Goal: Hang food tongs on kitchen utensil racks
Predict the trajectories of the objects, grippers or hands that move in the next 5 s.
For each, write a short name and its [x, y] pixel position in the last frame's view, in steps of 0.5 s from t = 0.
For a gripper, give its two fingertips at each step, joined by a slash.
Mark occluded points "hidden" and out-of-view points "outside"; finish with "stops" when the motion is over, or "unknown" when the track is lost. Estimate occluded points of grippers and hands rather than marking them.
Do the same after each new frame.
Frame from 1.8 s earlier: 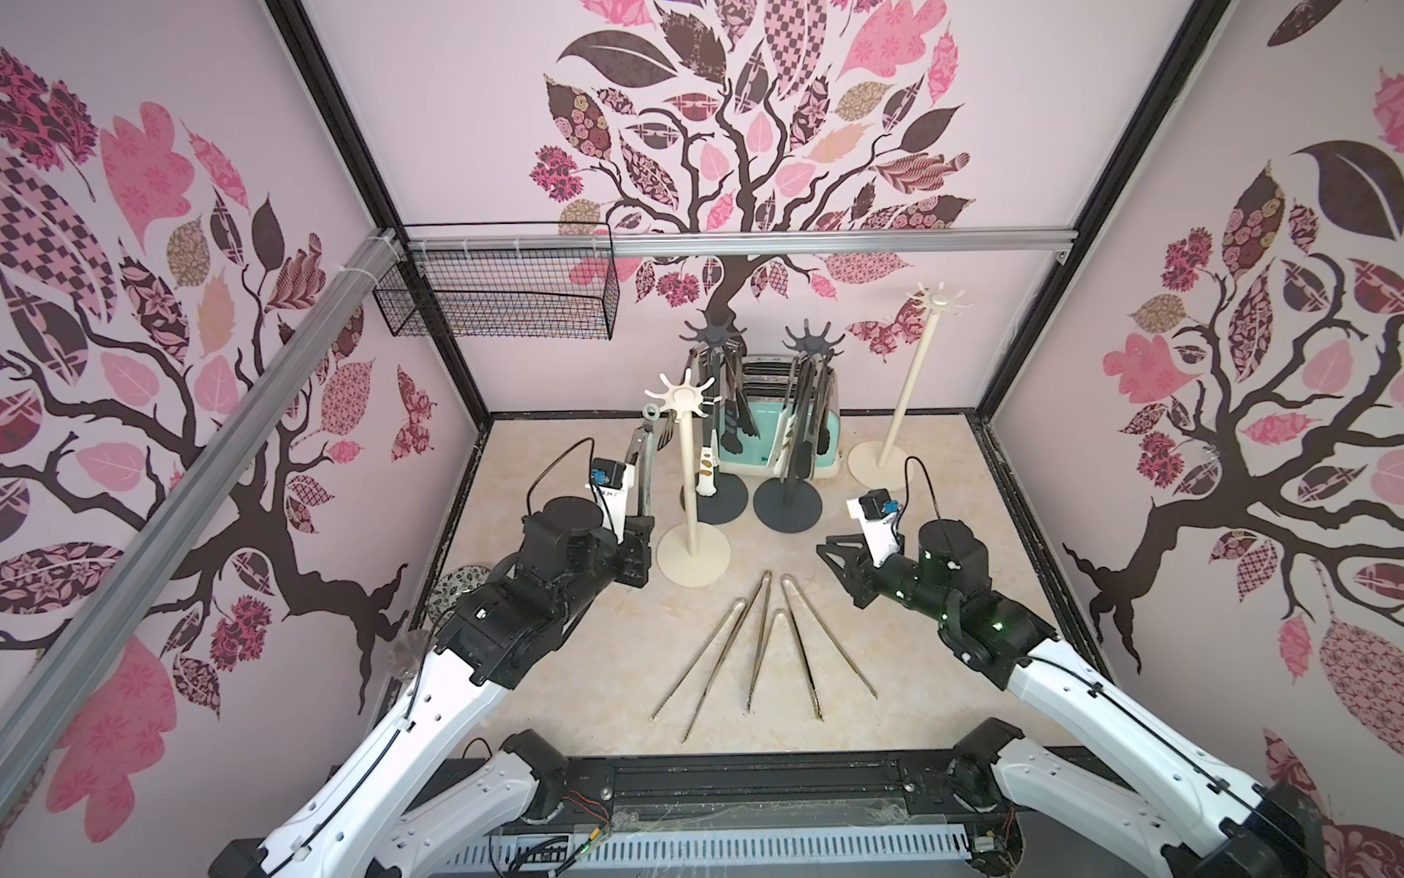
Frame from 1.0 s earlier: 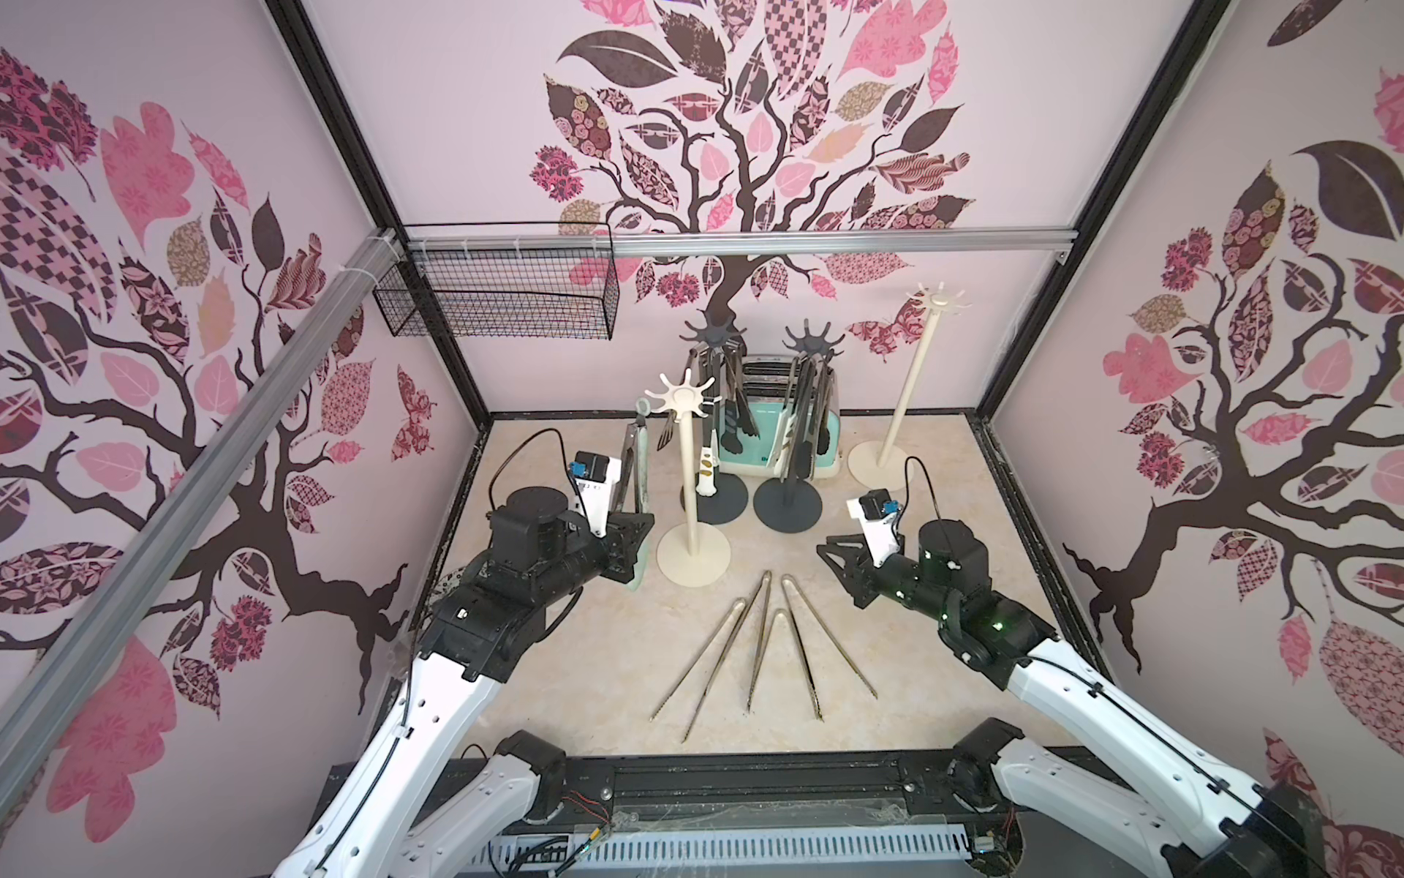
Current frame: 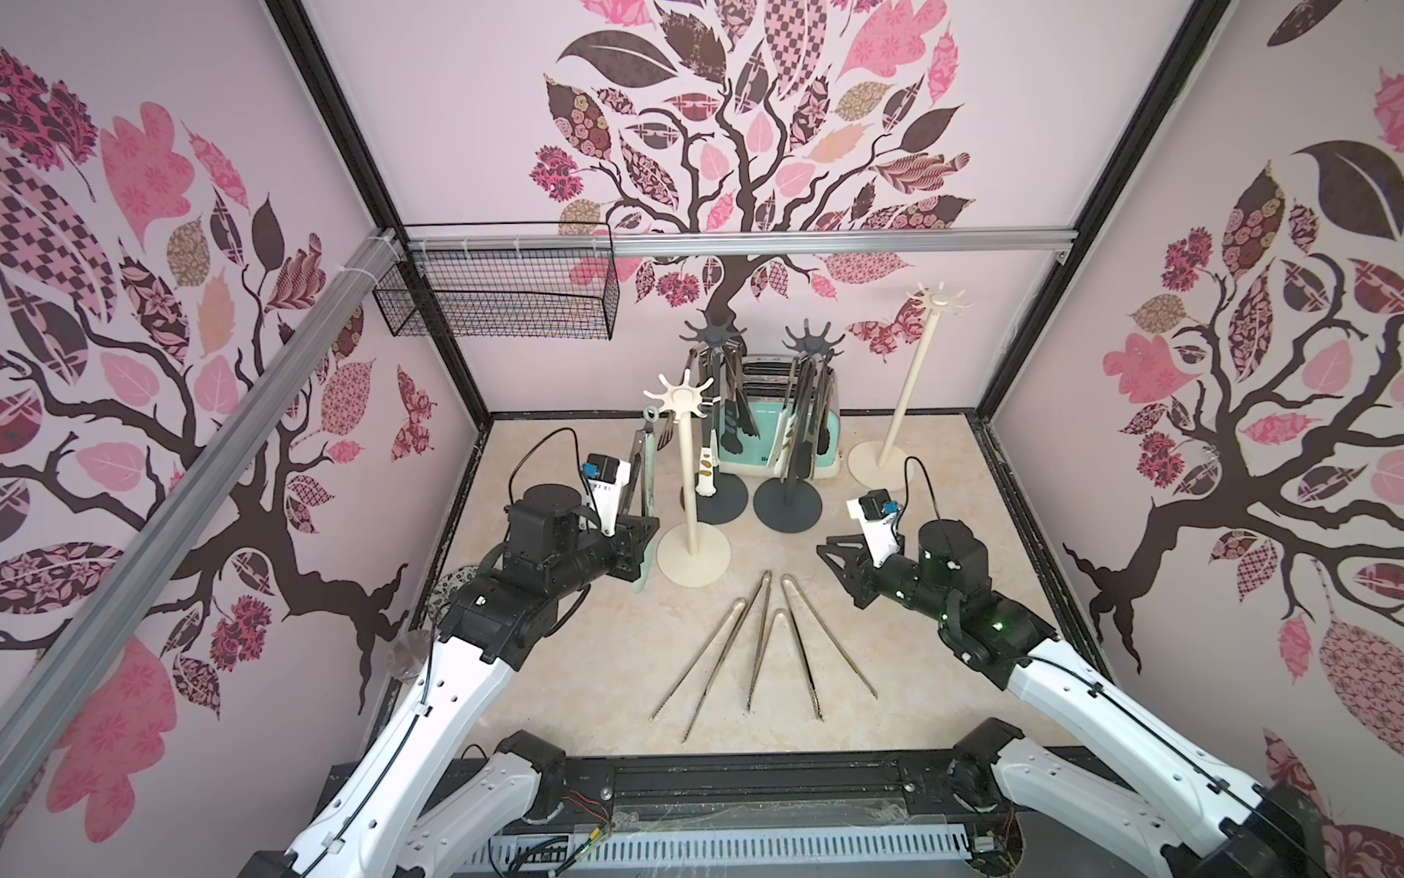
robot's left gripper: [652, 522]/[656, 523] [658, 521]/[662, 522] [665, 518]/[669, 520] [664, 519]/[671, 521] [663, 520]/[673, 523] [661, 527]/[671, 530] [646, 552]/[658, 554] [646, 571]/[657, 571] stops
robot's right gripper: [817, 548]/[827, 542] [817, 548]/[827, 541] [817, 548]/[827, 541] [817, 548]/[827, 541] [818, 548]/[828, 541] [820, 550]/[829, 544] [833, 587]/[844, 585] [837, 618]/[850, 618] [828, 625]/[843, 624] [823, 629]/[837, 627] [820, 633]/[833, 631]

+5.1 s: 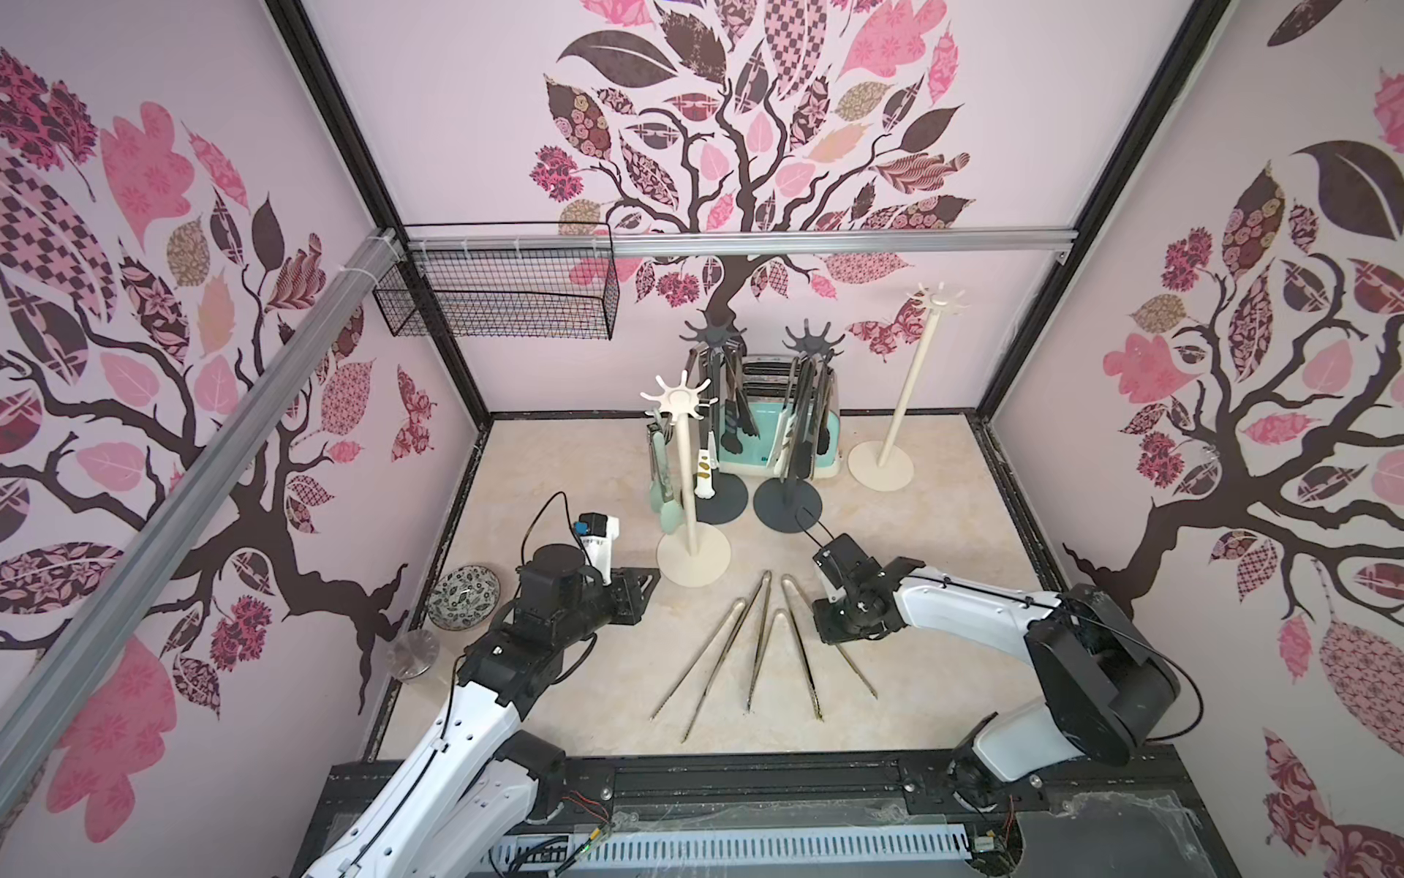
long steel tongs: [818, 643] [820, 641] [826, 635] [833, 612] [829, 567] [794, 525] [746, 494] [722, 483] [715, 482] stops
robot's right gripper: [822, 632]/[832, 630] [828, 629]/[832, 628] [838, 630]/[839, 629] [845, 603]/[847, 602] [837, 562]/[838, 561] [794, 514]/[795, 513] [753, 482]/[754, 481] [731, 472]/[732, 472] [723, 473]/[724, 472] [719, 478]/[720, 478] [719, 483]/[720, 483]

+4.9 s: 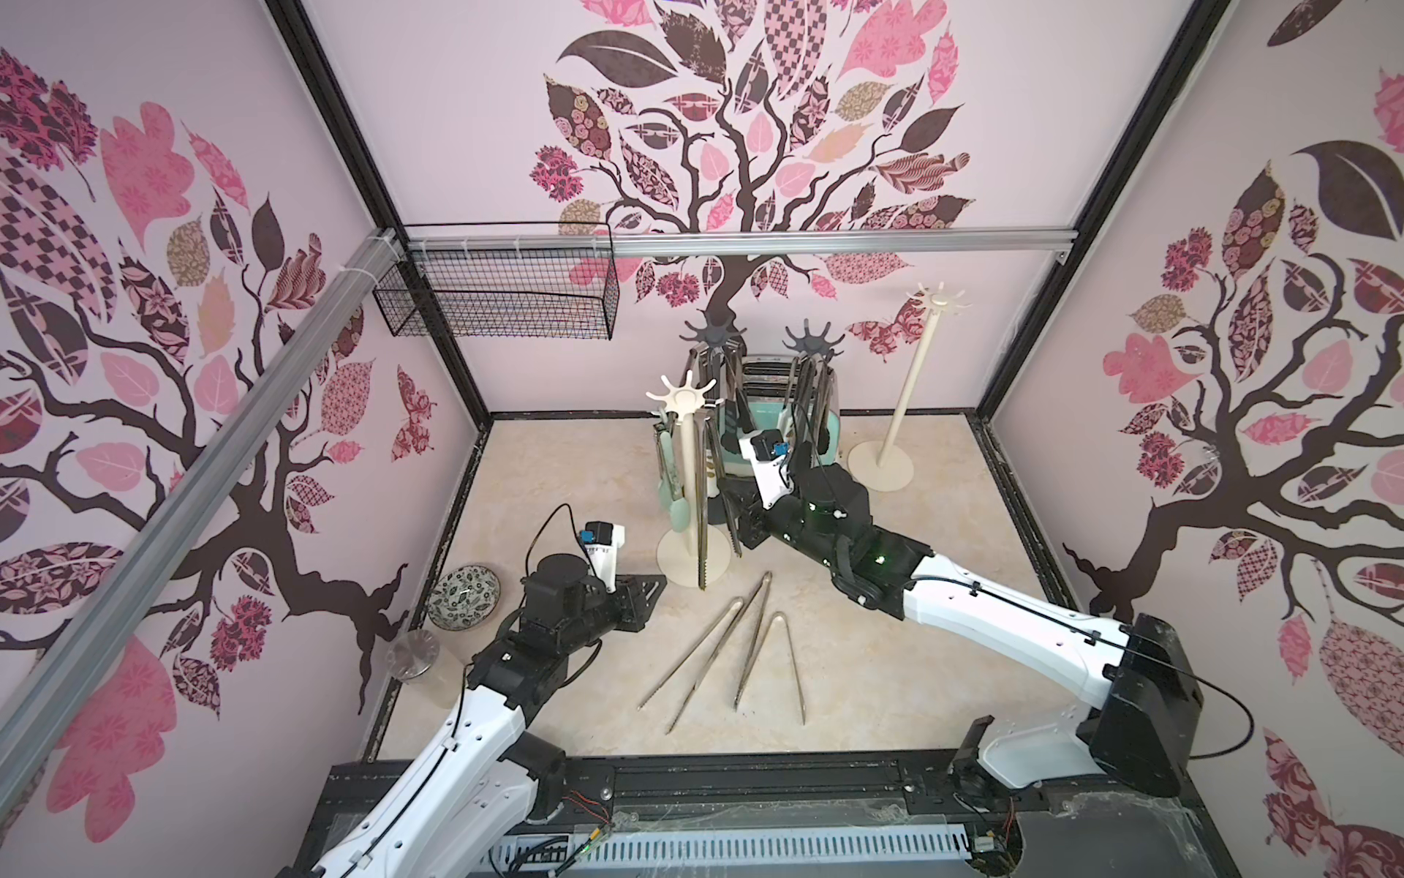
robot's right gripper: [720, 483]/[721, 483] [713, 483]/[714, 482] [711, 494]/[717, 491] [720, 508]/[728, 503] [775, 519]/[786, 515] [888, 471]/[910, 473] [893, 404]/[921, 404] [895, 379]/[922, 378] [890, 369]/[912, 368] [895, 372]/[903, 371] [896, 384]/[905, 384]

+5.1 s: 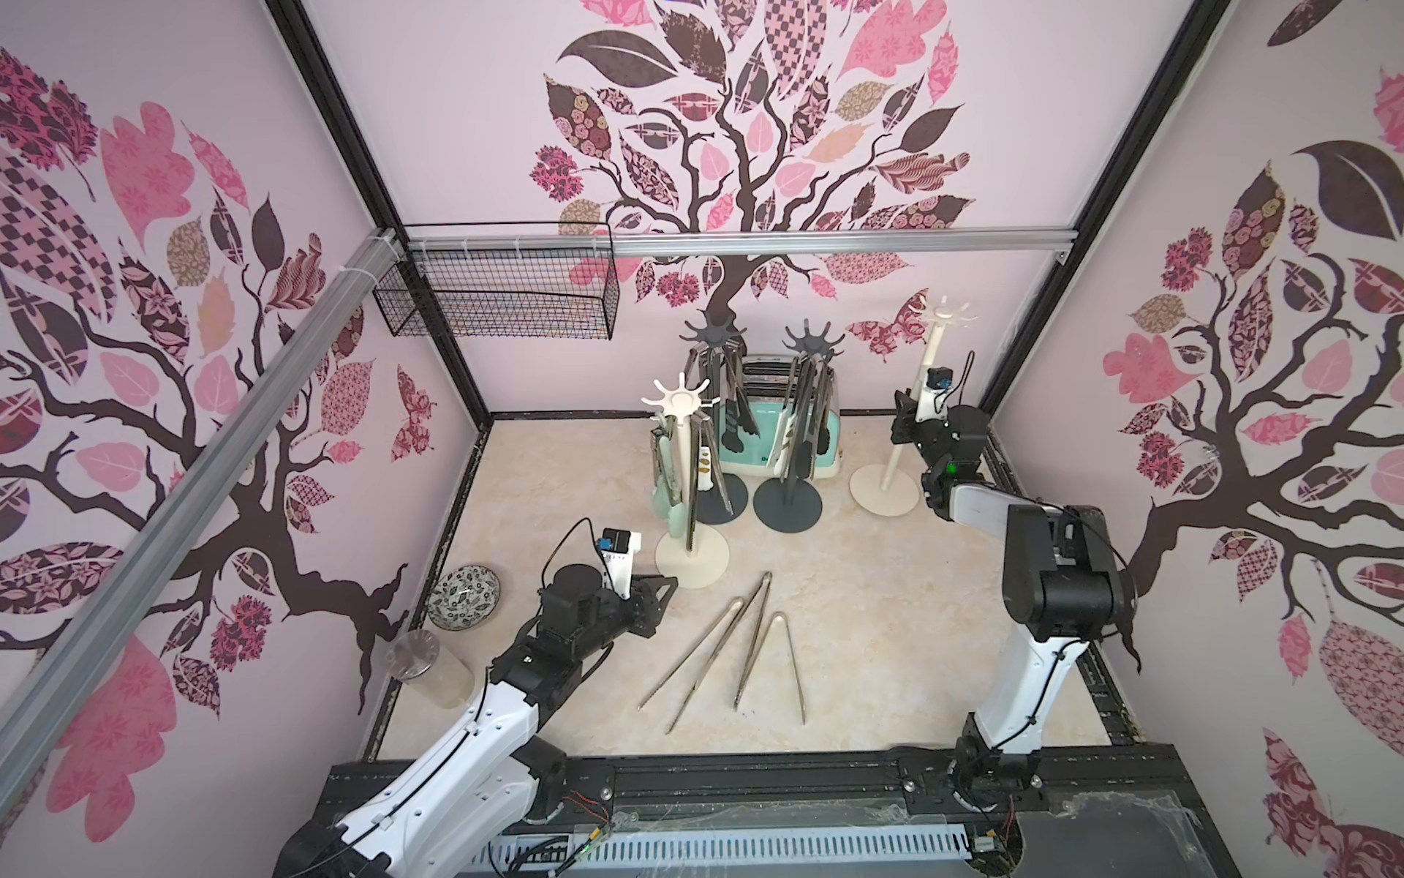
cream utensil rack: [910, 415] [902, 446] [865, 483] [827, 500] [809, 498] stops
robot's left gripper: [665, 579]/[677, 582] [669, 585]/[682, 589] [670, 591]/[682, 594] [668, 594]/[680, 597] [668, 594]/[680, 597] [668, 594]/[680, 597] [667, 598]/[679, 601] [661, 611]/[673, 613] [666, 637]/[676, 640] [677, 651]/[688, 656] [675, 653]/[686, 658]
robot's right gripper: [897, 391]/[906, 389] [885, 424]/[894, 422] [845, 462]/[854, 459] [808, 481]/[817, 477] [788, 480]/[796, 476] [779, 477]/[788, 473] [775, 480]/[787, 475] [778, 492]/[801, 482] [808, 522]/[830, 512] [824, 559]/[846, 550] [827, 571]/[847, 562]

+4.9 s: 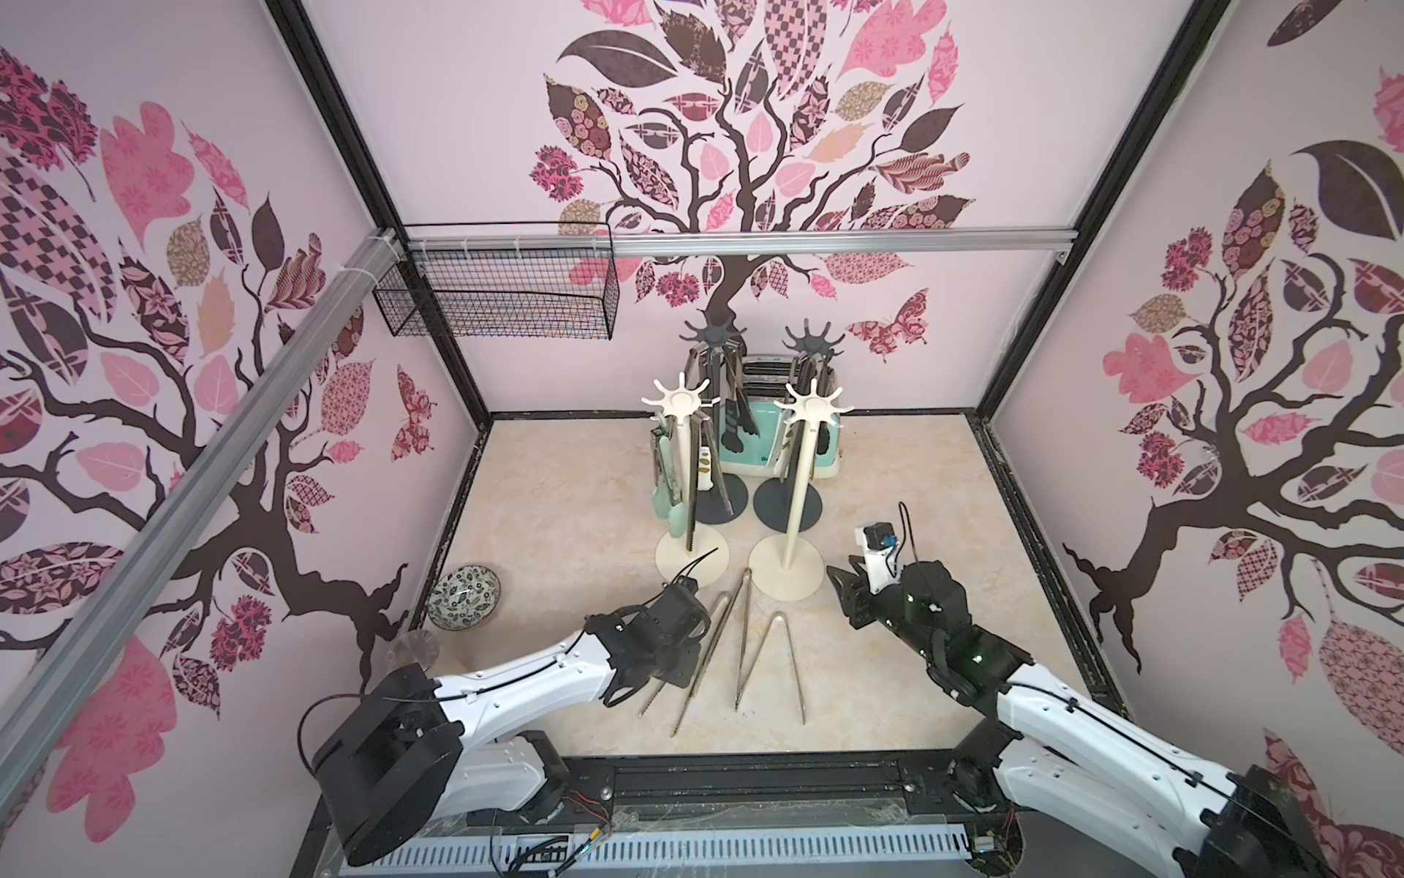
slim steel tongs: [691, 661] [691, 661] [693, 661] [695, 663] [693, 650] [707, 618] [720, 586] [735, 545] [744, 509] [746, 498] [748, 487]
robot's left gripper: [676, 653]/[687, 657] [679, 653]/[689, 658] [687, 652]/[692, 654] [690, 656]/[692, 657] [684, 642]/[684, 642] [700, 622]/[701, 623] [715, 579]/[716, 580] [733, 540]/[734, 540] [742, 497]/[743, 497] [737, 482]/[738, 482] [742, 480]/[742, 480]

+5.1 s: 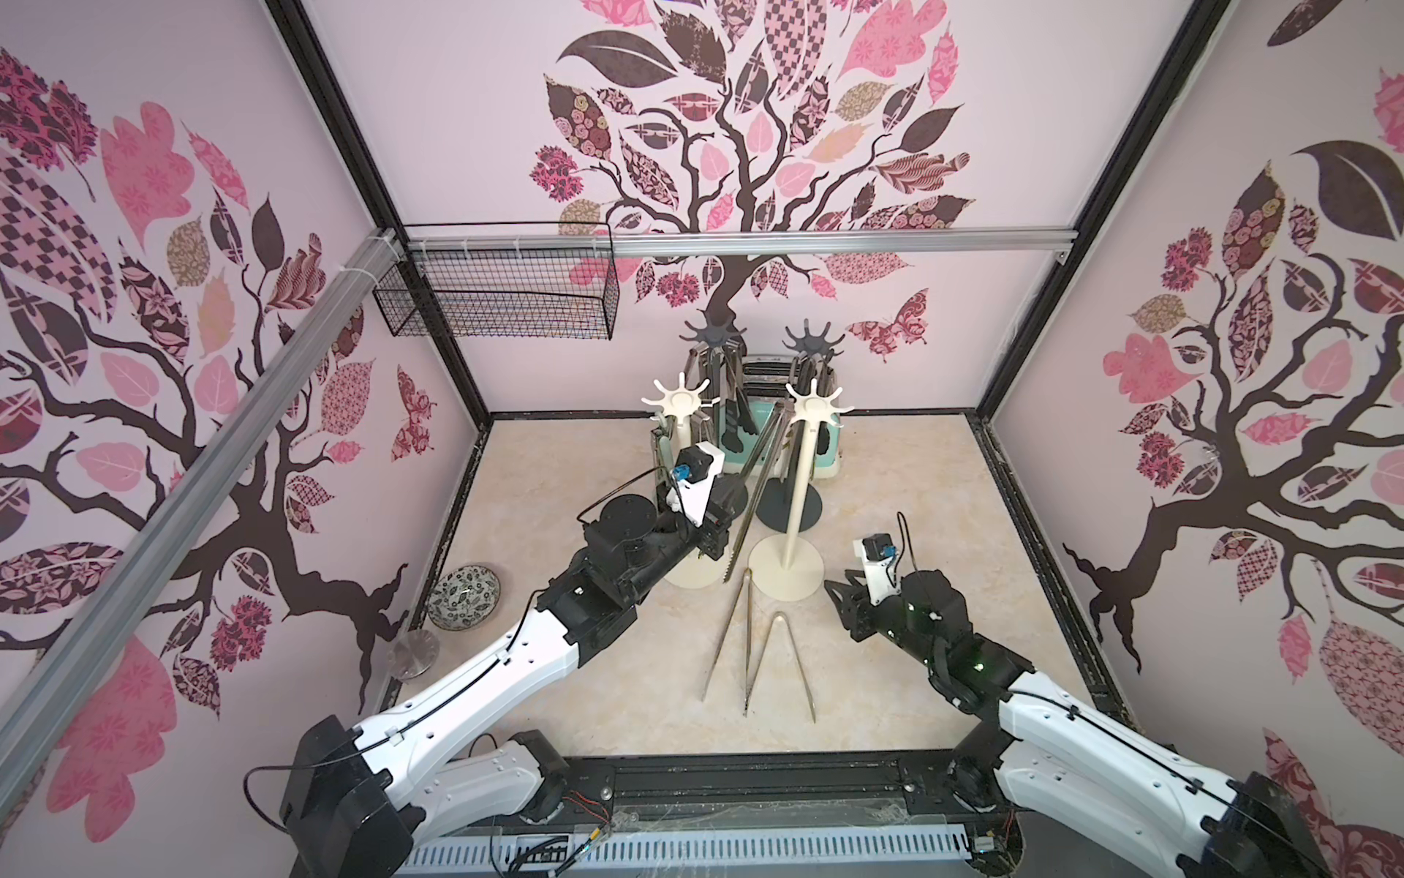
slim steel tongs: [748, 485] [752, 483] [757, 485] [765, 485] [772, 485] stops
robot's left gripper: [740, 477]/[741, 478] [744, 477]/[745, 477] [748, 483]/[749, 483] [756, 490]/[757, 491] [768, 487]/[768, 487] [771, 486]/[774, 487] [770, 492]/[776, 496] [752, 512]/[760, 518] [721, 553]/[729, 559] [699, 573]/[708, 579] [693, 579]/[703, 584]
robot's right gripper: [824, 584]/[844, 575] [824, 584]/[844, 575] [824, 584]/[843, 575] [824, 585]/[843, 575] [824, 585]/[843, 575] [824, 587]/[844, 577] [824, 589]/[844, 579] [822, 595]/[841, 586] [810, 624]/[830, 618] [789, 651]/[811, 643] [793, 667]/[812, 659]

